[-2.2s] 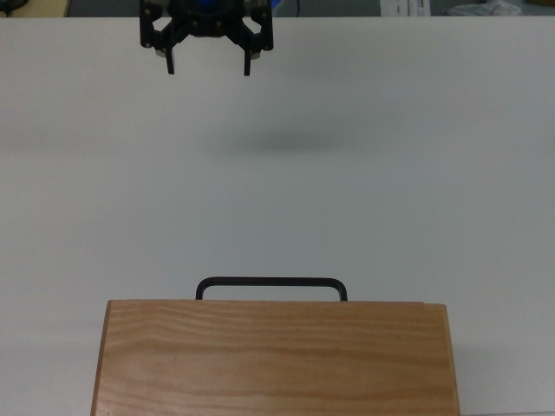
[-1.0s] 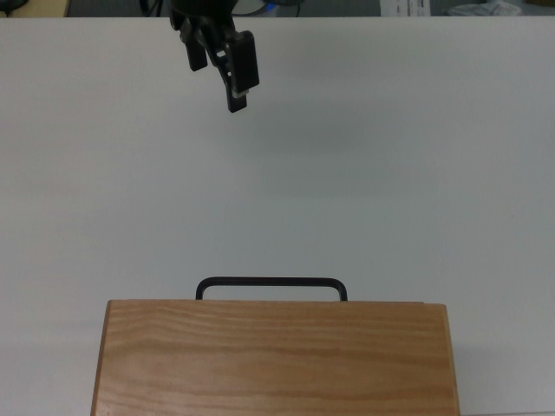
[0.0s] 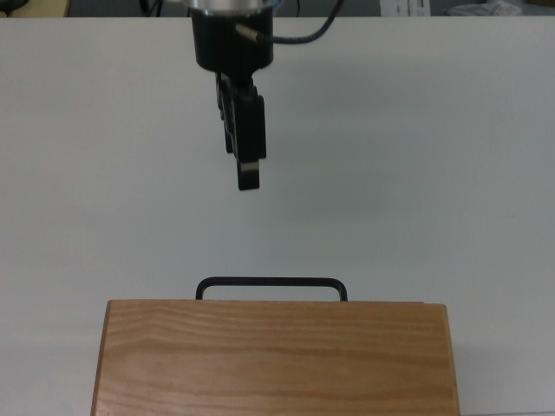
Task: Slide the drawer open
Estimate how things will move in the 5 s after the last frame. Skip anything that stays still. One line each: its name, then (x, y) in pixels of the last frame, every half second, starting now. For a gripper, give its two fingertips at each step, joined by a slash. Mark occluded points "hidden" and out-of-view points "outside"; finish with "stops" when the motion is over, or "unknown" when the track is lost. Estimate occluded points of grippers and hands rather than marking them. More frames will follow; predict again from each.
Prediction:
wooden drawer with black handle: (275, 409) (275, 409) (275, 409) (275, 403) (275, 391) (275, 375) (273, 330) (269, 280) (267, 249) (265, 223) (266, 210)
gripper: (236, 155)/(248, 188) (241, 207)/(257, 240) (249, 253)/(266, 287) (265, 271)/(282, 298) (279, 289)/(284, 296) (282, 281)/(285, 285) (278, 228)/(280, 232) (271, 178)/(273, 181) (267, 148)/(269, 151) (265, 129)/(267, 132) (268, 117)/(270, 120)

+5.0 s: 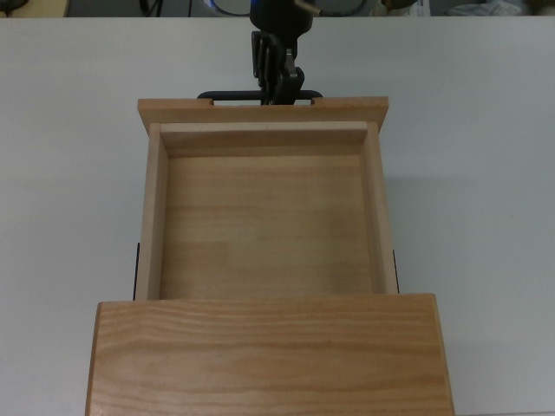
gripper: (268, 117)/(270, 120) (269, 113)/(272, 118) (268, 78)/(286, 101) (263, 66)/(298, 95) (253, 52)/(312, 67) (237, 25)/(301, 27) (228, 23)/(292, 24) (228, 20)/(293, 21) (227, 10)/(293, 12) stops

